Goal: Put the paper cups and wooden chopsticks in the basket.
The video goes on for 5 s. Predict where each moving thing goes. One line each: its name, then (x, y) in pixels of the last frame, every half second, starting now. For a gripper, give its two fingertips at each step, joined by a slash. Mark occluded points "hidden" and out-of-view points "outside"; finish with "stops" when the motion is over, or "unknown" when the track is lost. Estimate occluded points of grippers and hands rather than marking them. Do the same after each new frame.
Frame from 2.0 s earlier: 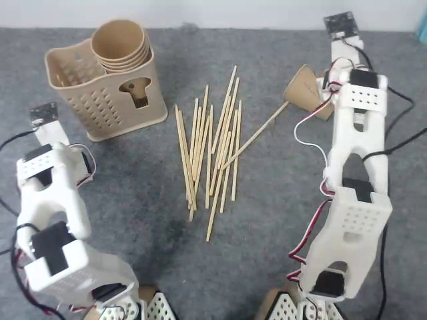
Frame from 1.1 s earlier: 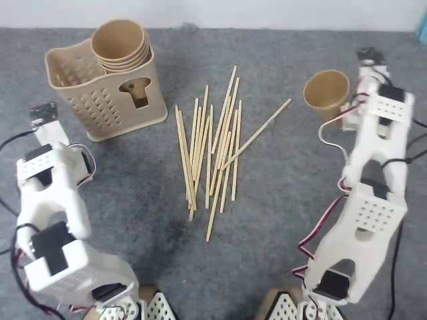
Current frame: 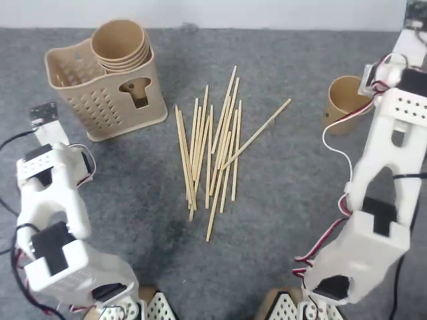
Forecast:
brown paper cup: (347, 104) (340, 101) (305, 76) (204, 39) (120, 42) (118, 50) (115, 46) (112, 41) (119, 33) stops
right gripper: (362, 101)/(380, 104) (354, 100)/(366, 102) (321, 78)/(329, 80) (224, 36)/(233, 35) (139, 24)/(148, 19) (134, 33)/(142, 28) (133, 30)/(141, 25) (131, 26)/(139, 21) (140, 25)/(149, 20) (144, 12)/(162, 13) (173, 59)/(189, 53)

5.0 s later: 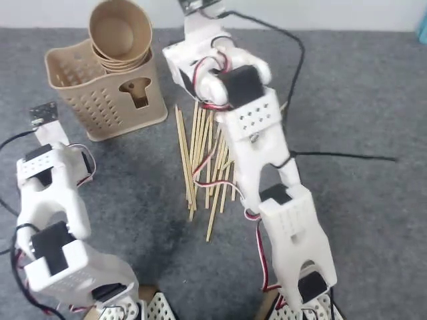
brown paper cup: (121, 33) (120, 36) (119, 40) (118, 43) (118, 43) (118, 43) (118, 43) (118, 43) (118, 43) (118, 44) (87, 60)
stack of brown paper cups: (124, 57) (124, 57) (124, 57) (124, 57) (124, 57) (124, 57) (124, 57) (124, 57) (124, 58) (124, 58) (95, 74)
beige plastic basket: (107, 91) (107, 91) (107, 91) (107, 91) (107, 91) (107, 91) (107, 91) (107, 91) (107, 91) (107, 91) (83, 108)
left gripper: (69, 177)/(77, 175) (69, 177)/(77, 175) (69, 177)/(77, 175) (69, 177)/(77, 175) (69, 177)/(77, 175) (69, 177)/(77, 175) (39, 144)/(57, 136) (16, 111)/(41, 99) (25, 88)/(50, 75) (49, 92)/(73, 82) outside
right gripper: (173, 59)/(189, 53) (175, 70)/(190, 64) (177, 82)/(190, 76) (179, 93)/(191, 87) (232, 164)/(242, 159) (318, 228)/(326, 228) (323, 233)/(331, 234) (327, 237)/(335, 239) stops

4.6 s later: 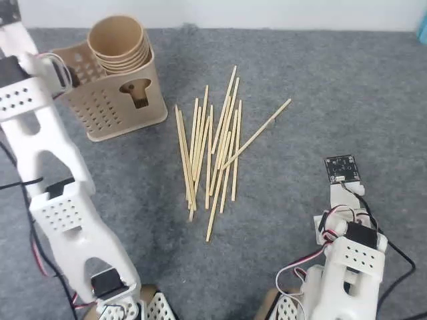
brown paper cup: (118, 44) (79, 64) (41, 83) (17, 95) stops
stack of brown paper cups: (124, 59) (87, 78) (50, 97) (28, 107) stops
beige plastic basket: (107, 91) (78, 113) (48, 135) (31, 148) stops
pile of wooden chopsticks: (209, 148) (209, 148) (209, 148) (209, 148) (209, 148) (209, 148) (209, 148) (208, 149) (206, 150) (199, 156) (191, 161)
wooden chopstick: (219, 187) (219, 187) (219, 187) (219, 187) (219, 187) (219, 187) (219, 187) (218, 188) (215, 192) (209, 209) (206, 239)
left gripper: (53, 93)/(77, 84) outside outside outside outside (137, 113)/(178, 107) (170, 119)/(203, 115) (200, 126)/(225, 125) (203, 131)/(225, 131) (199, 149)/(212, 150) (177, 173)/(190, 177)

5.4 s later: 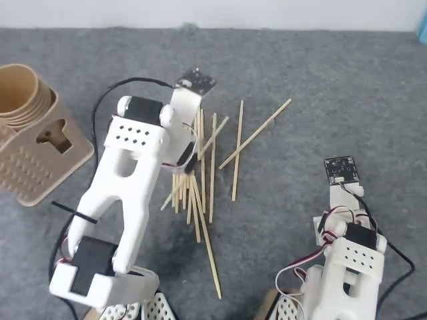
pile of wooden chopsticks: (191, 161) (191, 161) (191, 161) (191, 161) (192, 161) (195, 163) (198, 181) (197, 190) (195, 194) stops
wooden chopstick: (256, 134) (256, 134) (256, 134) (256, 134) (256, 134) (256, 134) (257, 136) (260, 138) stops
wooden chopstick: (206, 239) (206, 239) (206, 239) (206, 239) (207, 239) (204, 238) (187, 248) (172, 261) (164, 269) stops
left gripper: (172, 167)/(189, 169) (153, 143)/(184, 143) (157, 119)/(216, 110) (167, 120)/(221, 113) (178, 122)/(220, 117) (193, 127)/(209, 127) (211, 156)/(222, 160) (211, 171)/(221, 178) (191, 169)/(205, 177) (149, 149)/(171, 156) (82, 159)/(105, 160)
right gripper: (327, 239)/(335, 240) (327, 239)/(335, 240) (327, 239)/(335, 240) (327, 239)/(335, 240) (327, 239)/(335, 240) (327, 239)/(335, 240) (327, 239)/(335, 240) (327, 239)/(335, 240) (325, 239)/(333, 240) (321, 241)/(329, 241) (290, 262)/(297, 259)

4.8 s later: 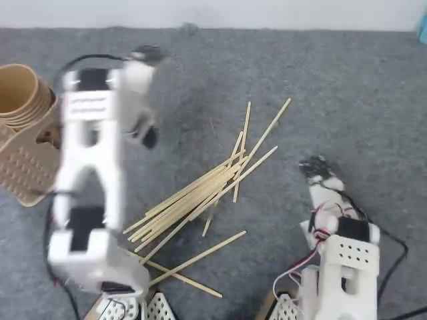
pile of wooden chopsticks: (193, 197) (193, 197) (193, 197) (194, 196) (195, 196) (198, 191) (203, 183) stops
wooden chopstick: (262, 139) (262, 139) (262, 139) (262, 139) (262, 139) (263, 139) (265, 139) (266, 139) (265, 139) (260, 142) (249, 147)
wooden chopstick: (164, 269) (164, 269) (164, 269) (164, 267) (164, 265) (171, 247) (183, 218) (185, 213) stops
left gripper: (123, 137)/(150, 144) (21, 192)/(36, 185) outside outside outside outside outside outside outside outside outside
right gripper: (319, 241)/(327, 241) (248, 293)/(251, 286) (198, 298)/(200, 290) (186, 287)/(188, 279) (181, 275)/(184, 268) (190, 250)/(194, 244) (208, 216)/(215, 211) (251, 158)/(258, 155) (267, 124)/(275, 123) (257, 122)/(265, 121) (245, 128)/(253, 127)

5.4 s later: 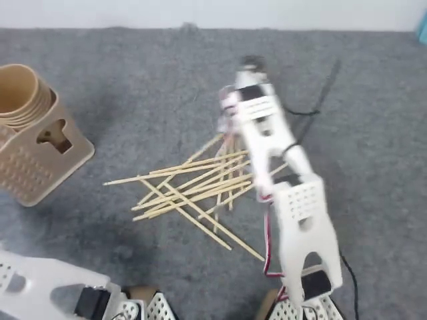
brown paper cup: (16, 94) (16, 94) (16, 94) (16, 94) (16, 94) (16, 94) (21, 92) (36, 85) (44, 83) (70, 77) (96, 71)
stack of brown paper cups: (27, 107) (27, 107) (27, 107) (27, 107) (27, 107) (27, 107) (32, 105) (46, 99) (54, 97) (79, 91) (104, 84)
beige plastic basket: (31, 148) (31, 148) (31, 148) (31, 148) (31, 148) (31, 148) (34, 145) (45, 137) (52, 134) (72, 124) (91, 115)
pile of wooden chopsticks: (199, 183) (191, 197) (190, 199) (191, 199) (191, 203) (191, 207) stops
wooden chopstick: (240, 150) (217, 184) (206, 175) (195, 158) (193, 176) (193, 192) (193, 202) stops
wooden chopstick: (185, 213) (178, 224) (177, 225) (177, 224) (177, 226) stops
right gripper: (235, 133)/(243, 131) (210, 174)/(217, 171) (203, 154)/(211, 151) (197, 139)/(205, 136) (180, 151)/(187, 147) (175, 153)/(182, 148) (183, 164)/(190, 159) (208, 183)/(216, 179) (217, 182)/(225, 177) (223, 177)/(231, 172) (230, 171)/(237, 167)

